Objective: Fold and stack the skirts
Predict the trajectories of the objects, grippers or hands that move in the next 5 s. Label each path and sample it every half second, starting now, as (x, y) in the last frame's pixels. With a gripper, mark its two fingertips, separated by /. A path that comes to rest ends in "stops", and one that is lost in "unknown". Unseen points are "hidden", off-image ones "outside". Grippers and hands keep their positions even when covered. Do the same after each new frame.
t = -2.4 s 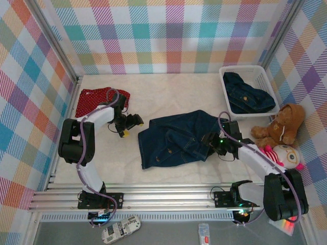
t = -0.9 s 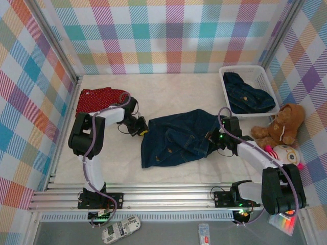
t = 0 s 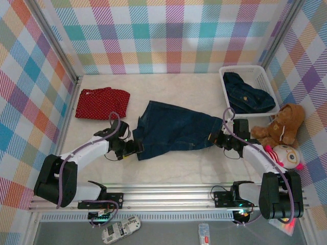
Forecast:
denim skirt with patch pockets: (173, 130) (173, 130) (173, 130) (174, 126) (173, 112) (161, 101) (167, 120) (169, 128) (169, 126) stops
robot's left gripper: (129, 155)/(141, 150) (136, 138)/(145, 132) (139, 149)/(146, 144) (143, 144)/(143, 143) (116, 84)/(116, 84) (91, 75)/(92, 75) (127, 68)/(127, 68) (135, 90)/(150, 85) (146, 111)/(160, 104) (152, 102)/(165, 95) (134, 119)/(148, 109)
robot's right gripper: (209, 138)/(209, 138) (209, 139)/(209, 139) (209, 138)/(210, 139) (210, 136)/(210, 137) (219, 87)/(220, 87) (229, 83)/(230, 83) (215, 81)/(217, 81) (198, 91)/(212, 96) (196, 116)/(208, 126) (205, 130)/(218, 142) (205, 139)/(214, 149)

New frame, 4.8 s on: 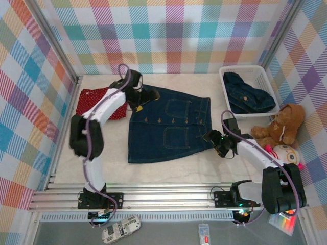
denim skirt with patch pockets: (168, 124) (168, 124) (168, 124) (168, 124) (169, 124) (169, 117) (169, 105) stops
robot's left gripper: (143, 108)/(157, 99) (122, 148)/(136, 136) (124, 167)/(131, 158) (130, 164)/(135, 156) (132, 164)/(132, 164) (127, 145)/(128, 144) (129, 83)/(130, 82) (136, 74)/(136, 73) (134, 76)/(148, 69) (148, 98)/(160, 89) (146, 112)/(158, 102)
robot's right gripper: (206, 139)/(215, 149) (205, 142)/(209, 147) (207, 145)/(207, 145) (207, 144)/(208, 145) (208, 144)/(208, 145) (209, 139)/(210, 139) (210, 106)/(211, 106) (210, 98)/(211, 99) (206, 86)/(212, 100) (192, 93)/(203, 105) (190, 104)/(202, 114)

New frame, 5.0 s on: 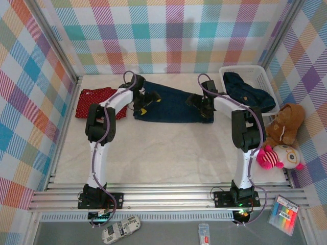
denim skirt with patch pockets: (170, 104) (170, 111) (170, 118) (171, 126) (170, 126) (170, 126) (167, 125) (158, 125) (153, 127) stops
robot's left gripper: (146, 112)/(158, 102) (145, 135)/(158, 124) (169, 124)/(178, 119) (173, 139)/(180, 137) (173, 140)/(180, 137) (133, 126)/(142, 121) (134, 133)/(135, 133) (134, 133)/(135, 132) (134, 133)/(135, 132) (133, 133)/(135, 132) (124, 124)/(127, 122)
robot's right gripper: (190, 104)/(202, 114) (192, 118)/(206, 127) (208, 129)/(219, 140) (209, 127)/(217, 138) (210, 127)/(213, 132) (211, 127)/(212, 127) (210, 122)/(211, 123) (166, 106)/(167, 106) (140, 137)/(141, 136) (139, 141)/(142, 136) (157, 110)/(158, 110)

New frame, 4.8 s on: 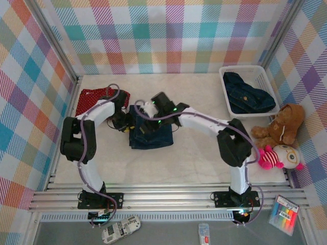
denim skirt with patch pockets: (151, 127) (151, 127) (153, 128) (164, 134) (167, 136) (166, 136) (163, 132) stops
robot's left gripper: (129, 130)/(132, 128) (135, 121)/(138, 119) (143, 138)/(146, 135) (152, 123)/(156, 122) (152, 127)/(158, 124) (149, 127)/(155, 123) (143, 128)/(148, 125) (143, 128)/(148, 125) (144, 126)/(149, 123) (143, 123)/(152, 118) (126, 128)/(140, 118)
robot's right gripper: (143, 128)/(148, 124) (159, 109)/(159, 109) (166, 118)/(166, 118) (176, 139)/(181, 141) (173, 122)/(179, 123) (170, 121)/(171, 121) (166, 115)/(168, 115) (169, 121)/(169, 121) (169, 130)/(170, 131) (167, 125)/(176, 129) (161, 127)/(178, 127)

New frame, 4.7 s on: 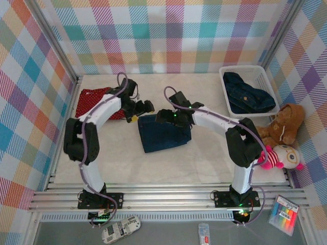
denim skirt with patch pockets: (164, 132) (164, 132) (165, 132) (165, 132) (166, 132) (160, 129) (137, 115) (123, 102) (108, 98) (104, 101) (104, 104)
robot's left gripper: (137, 119)/(151, 112) (127, 139)/(140, 128) (140, 140)/(147, 132) (146, 138)/(150, 135) (147, 137)/(148, 136) (140, 131)/(141, 131) (121, 106)/(122, 106) (111, 86)/(112, 86) (93, 89)/(95, 89) (75, 100)/(86, 99) (81, 101)/(92, 88)
robot's right gripper: (160, 120)/(175, 124) (163, 133)/(180, 131) (164, 133)/(180, 131) (164, 132)/(180, 131) (164, 131)/(181, 132) (177, 114)/(195, 116) (187, 111)/(204, 116) (188, 111)/(205, 117) (188, 111)/(204, 118) (190, 112)/(207, 119) (226, 98)/(243, 107)

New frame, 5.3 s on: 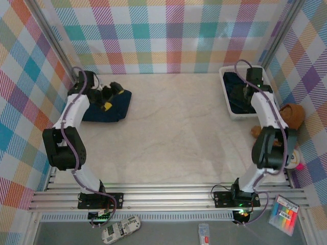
dark denim buttoned skirt: (246, 96) (246, 96) (246, 94) (244, 88) (218, 85) (181, 98) (173, 119) stops
robot's left gripper: (110, 104)/(121, 91) (102, 111)/(113, 98) (102, 112)/(113, 99) (105, 112)/(116, 99) (106, 112)/(117, 99) (107, 113)/(118, 100) (122, 113)/(135, 103) (143, 135)/(157, 132) (153, 139)/(162, 140) (155, 138)/(162, 138) (157, 136)/(157, 136)
robot's right gripper: (238, 94)/(256, 100) (243, 97)/(260, 95) (250, 95)/(250, 95) (256, 80)/(257, 80) (222, 64)/(223, 64) (188, 83)/(198, 79) (196, 97)/(214, 97) (201, 110)/(215, 118) (201, 106)/(215, 115) (201, 106)/(215, 115) (203, 104)/(217, 112)

